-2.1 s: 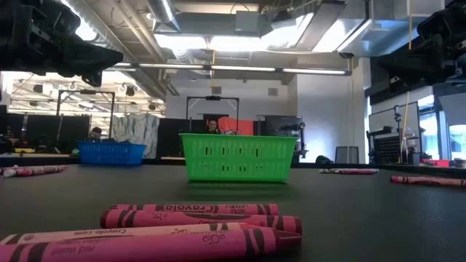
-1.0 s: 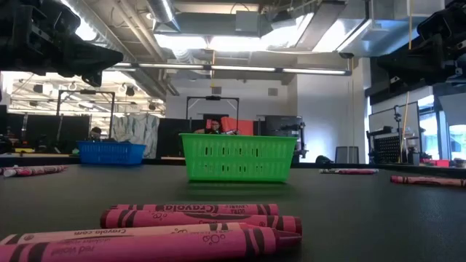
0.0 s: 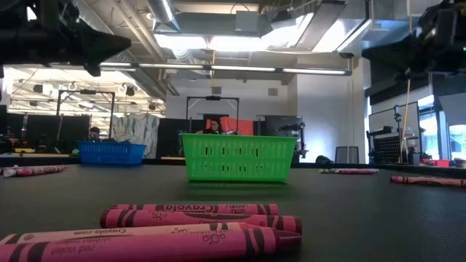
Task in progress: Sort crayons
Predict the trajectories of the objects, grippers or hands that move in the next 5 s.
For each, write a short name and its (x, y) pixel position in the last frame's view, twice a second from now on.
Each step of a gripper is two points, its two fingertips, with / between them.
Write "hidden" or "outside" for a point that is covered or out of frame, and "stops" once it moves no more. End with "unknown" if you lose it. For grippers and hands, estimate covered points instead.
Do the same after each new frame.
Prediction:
white crayon: (338, 170) (338, 170) (338, 170) (338, 170) (338, 170) (338, 170) (339, 170) (305, 138) (275, 123) (256, 114) hidden
white crayon: (359, 170) (359, 170) (359, 170) (359, 170) (359, 170) (359, 170) (374, 171) stops
left gripper: (131, 41)/(130, 45) (143, 61)/(142, 64) (144, 58)/(143, 61) stops
right gripper: (361, 55)/(363, 52) (344, 73)/(347, 71) (341, 110)/(341, 108) (338, 148)/(336, 146) (338, 166)/(334, 164) (340, 170)/(336, 168) (339, 170)/(336, 169) (301, 135)/(299, 133) (272, 120)/(271, 118) (261, 112)/(259, 109) (276, 114)/(274, 111)

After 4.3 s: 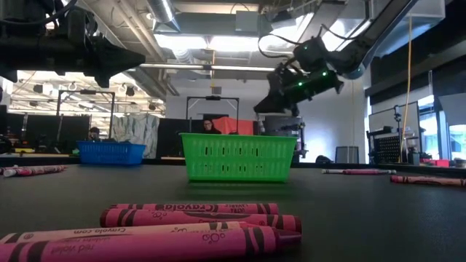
white crayon: (357, 170) (357, 170) (357, 170) (357, 170) (357, 170) (357, 170) (357, 170) (356, 170) (356, 170) (343, 169) (335, 169)
right gripper: (255, 111)/(253, 108) (270, 113)/(268, 111) (285, 115)/(283, 113) (300, 117)/(299, 115) (319, 136)/(316, 134) (337, 155)/(334, 153) (352, 170)/(348, 169) (351, 170)/(348, 169) (351, 170)/(348, 168) (324, 153)/(323, 152) (309, 143)/(307, 142)

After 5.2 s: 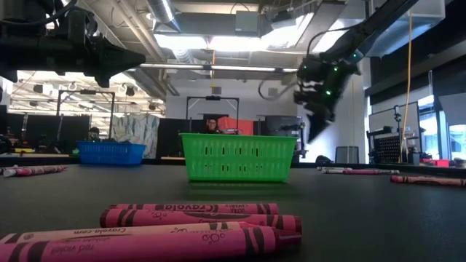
white crayon: (335, 169) (335, 169) (335, 169) (325, 160) (289, 139) (245, 123) hidden hidden hidden hidden hidden
left gripper: (146, 57)/(144, 61) (146, 57)/(144, 61) (146, 57)/(144, 61) (146, 57)/(144, 61) (146, 55)/(144, 58) (146, 49)/(144, 53) (147, 53)/(145, 57) (154, 63)/(152, 67) (175, 73)/(173, 77) (195, 81)/(192, 86) (199, 85)/(196, 90)
right gripper: (309, 143)/(308, 142) (320, 155)/(318, 154) (330, 167)/(327, 166) (321, 160)/(319, 159) (284, 138)/(282, 136) (241, 124)/(239, 121) (240, 130)/(238, 127) (258, 97)/(255, 93) (291, 107)/(289, 104) (325, 132)/(322, 129) (330, 168)/(327, 165)

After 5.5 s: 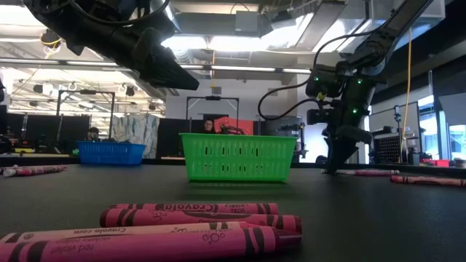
white crayon: (342, 171) (324, 155) (299, 133) hidden hidden hidden hidden hidden hidden hidden hidden
white crayon: (379, 172) (379, 172) (379, 172) (379, 172) (379, 172) (379, 172) (379, 172) (379, 172) (379, 172) (379, 172) (318, 143)
pink crayon: (374, 173) (412, 177) stops
left gripper: (199, 84)/(196, 90) (201, 80)/(199, 85) (199, 80)/(197, 85) (195, 79)/(193, 84) (191, 79)/(189, 84) stops
right gripper: (330, 174)/(327, 172) (311, 156)/(309, 154) (276, 130)/(275, 127) (256, 128)/(256, 125) (237, 127)/(237, 122) (273, 115)/(271, 112) (337, 123)/(335, 122) (366, 149)/(363, 147) (372, 161)/(369, 159) (379, 172)/(376, 170) (320, 142)/(317, 140)

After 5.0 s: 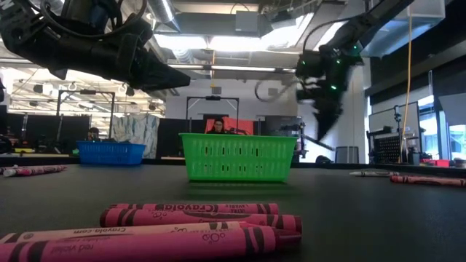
white crayon: (318, 143) (262, 129) hidden hidden hidden hidden hidden hidden hidden hidden hidden
white crayon: (374, 174) (374, 174) (374, 174) (374, 174) (374, 174) (374, 174) (374, 174) (374, 174) (353, 163) (299, 140) (239, 125)
right gripper: (320, 142)/(317, 140) (261, 128)/(259, 126) (241, 136)/(240, 133) (247, 142)/(245, 139) (295, 150)/(291, 147) (342, 159)/(337, 155) (380, 167)/(375, 164) (381, 173)/(377, 170) (361, 164)/(358, 162) (303, 139)/(301, 137) (237, 124)/(235, 121)

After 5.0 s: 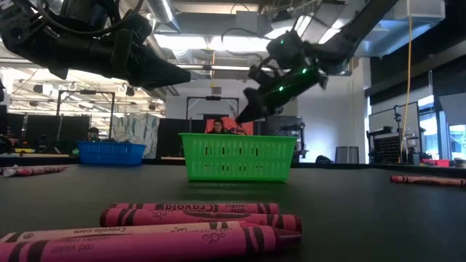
pink crayon: (22, 170) (22, 170) (22, 170) (22, 170) (22, 170) (22, 170) (21, 170) (21, 169) (29, 162) (77, 130) (127, 112)
left gripper: (191, 74)/(189, 79) (191, 74)/(189, 79) (191, 78)/(190, 83) (185, 91)/(182, 96) (118, 115)/(116, 117) (29, 153)/(35, 151) (26, 158)/(32, 156) (23, 164)/(29, 162) (30, 162)/(36, 160) (79, 132)/(83, 130) (128, 114)/(133, 112)
right gripper: (237, 124)/(235, 121) (237, 133)/(235, 130) (243, 110)/(241, 107) (265, 96)/(263, 92) (267, 79)/(267, 74) (267, 79)/(267, 74) (267, 79)/(267, 74) (267, 80)/(267, 75) (267, 80)/(267, 75) (267, 81)/(267, 77) (268, 84)/(267, 80)

